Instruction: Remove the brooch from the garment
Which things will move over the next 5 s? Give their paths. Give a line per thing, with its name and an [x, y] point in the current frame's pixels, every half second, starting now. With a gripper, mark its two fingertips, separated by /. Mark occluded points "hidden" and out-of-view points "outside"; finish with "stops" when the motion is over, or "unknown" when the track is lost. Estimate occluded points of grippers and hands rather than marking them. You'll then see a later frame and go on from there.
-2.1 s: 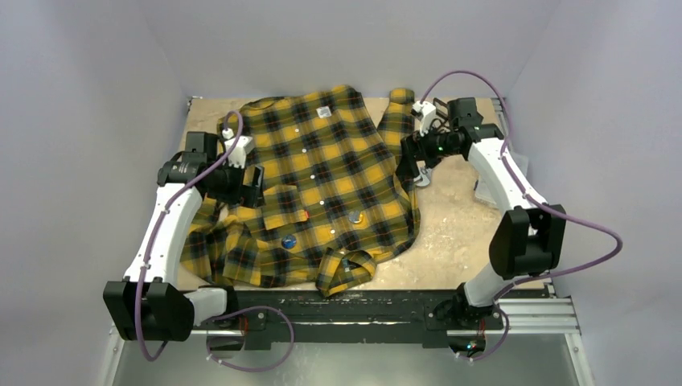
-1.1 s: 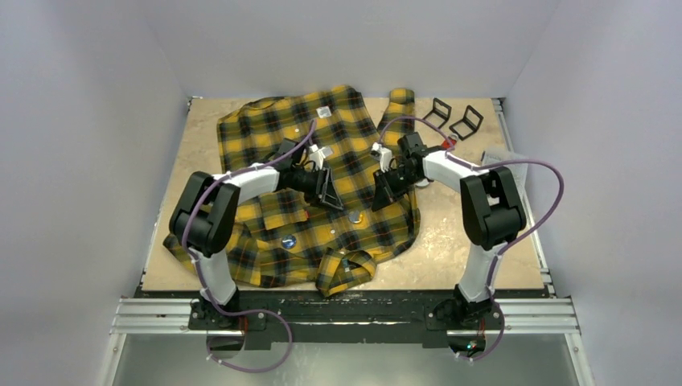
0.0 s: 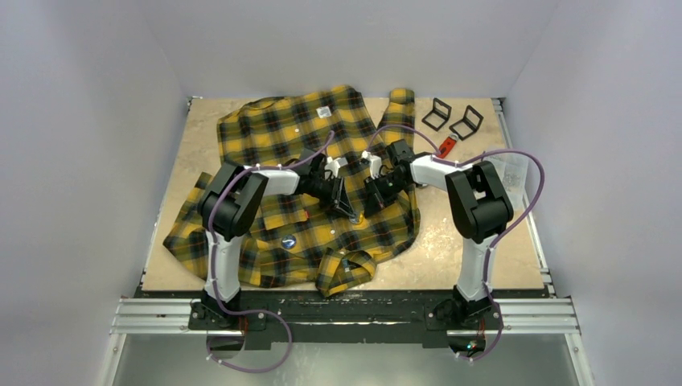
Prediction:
robot's left gripper: [352, 216]/[355, 215] [356, 210]/[357, 210] [352, 209]/[353, 209] [352, 210]/[352, 210] [352, 210]/[352, 210] [348, 208]/[354, 204] [333, 199]/[342, 194] [337, 204]/[347, 204] [346, 203]/[353, 207] [349, 207]/[355, 212] [352, 211]/[356, 216]
robot's right gripper: [365, 216]/[366, 215] [365, 216]/[369, 213] [366, 212]/[374, 204] [352, 214]/[361, 205] [352, 215]/[358, 209] [355, 212]/[355, 211] [360, 212]/[361, 212] stops

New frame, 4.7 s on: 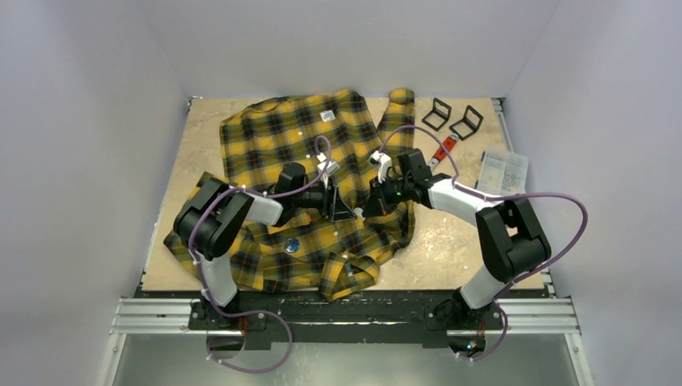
robot's right gripper: [363, 214]/[363, 214] [363, 215]/[363, 215] [363, 215]/[363, 215] [363, 214]/[363, 214] [364, 214]/[364, 214] [364, 213]/[364, 213] [364, 213]/[364, 213] [366, 214]/[366, 214] [370, 209]/[370, 209] [366, 205]/[366, 205] [364, 200]/[364, 200]

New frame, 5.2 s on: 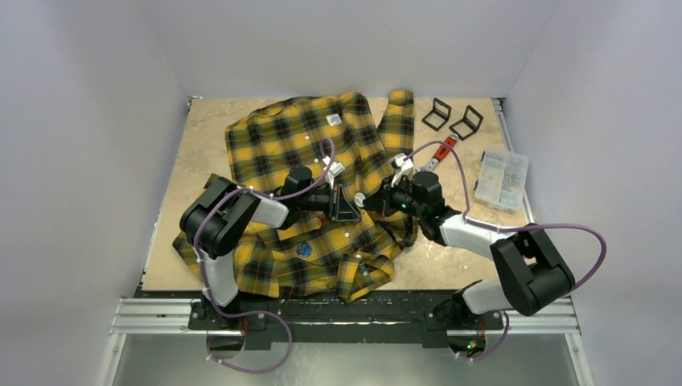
robot's left gripper: [361, 217]/[361, 217] [353, 215]/[354, 216] [336, 184]/[341, 194] [334, 192]/[336, 205] [347, 198]/[348, 208] [353, 202]/[353, 202] [351, 212]/[351, 213] [352, 214]/[352, 214] [350, 200]/[352, 211] [355, 198]/[356, 201] [355, 197]/[355, 198]

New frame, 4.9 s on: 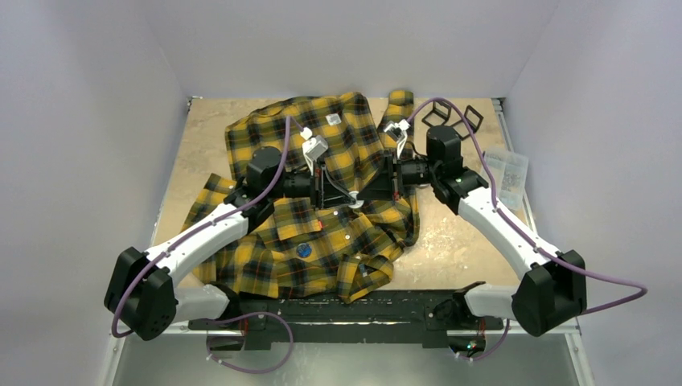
round yellow and silver brooch: [356, 199] [356, 201] [356, 202] [357, 203] [356, 201] [354, 198] [339, 201] [334, 202] [339, 202] stops
robot's left gripper: [355, 197]/[355, 198] [355, 198]/[355, 200] [353, 202]/[354, 207] [353, 201]/[354, 207] [355, 203]/[355, 205] [355, 203]/[355, 203] [334, 191]/[334, 192] [330, 193]/[330, 194] [336, 194]/[336, 194] stops
robot's right gripper: [357, 196]/[357, 195] [357, 196]/[357, 196] [358, 198]/[358, 198] [359, 200]/[360, 200] [360, 195]/[360, 195] [359, 199]/[360, 188] [358, 193]/[365, 175] [348, 211]/[352, 185] [347, 215]/[352, 187] [338, 215]/[342, 187] [337, 212]/[340, 190]

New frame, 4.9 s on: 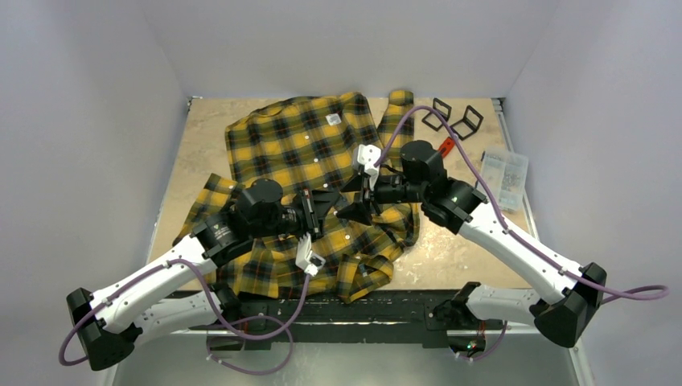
round yellow and silver brooch: [342, 202] [342, 202] [349, 181] hidden hidden hidden hidden hidden hidden hidden hidden
robot's left gripper: [339, 194]/[338, 195] [340, 194]/[337, 197] [320, 174]/[314, 191] [284, 161]/[290, 184] [283, 164]/[291, 187] [284, 165]/[292, 186] [285, 162]/[293, 184] [288, 161]/[296, 183] stops
robot's right gripper: [337, 213]/[340, 190] [337, 209]/[339, 193] [349, 189]/[354, 176] [411, 136]/[422, 133] [446, 133]/[458, 134] [452, 129]/[463, 130] [454, 129]/[466, 131] [456, 125]/[468, 127] stops

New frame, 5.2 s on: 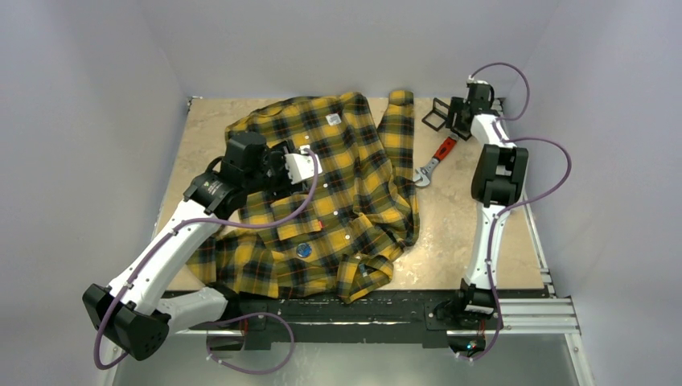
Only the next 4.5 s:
robot's left gripper: [290, 159]/[298, 181] [290, 160]/[299, 182] [298, 206]/[304, 223] [302, 235]/[303, 245] [306, 249]/[309, 253] [297, 236]/[302, 238] [293, 226]/[298, 226] [295, 202]/[301, 206] [307, 234]/[300, 247] [315, 239]/[301, 250]
robot's right gripper: [451, 126]/[472, 129] [452, 116]/[475, 118] [427, 126]/[447, 121] [391, 176]/[399, 171] [383, 198]/[389, 197] [364, 208]/[369, 207] [362, 211]/[368, 210] [360, 194]/[366, 191] [356, 208]/[361, 206] [357, 219]/[362, 218]

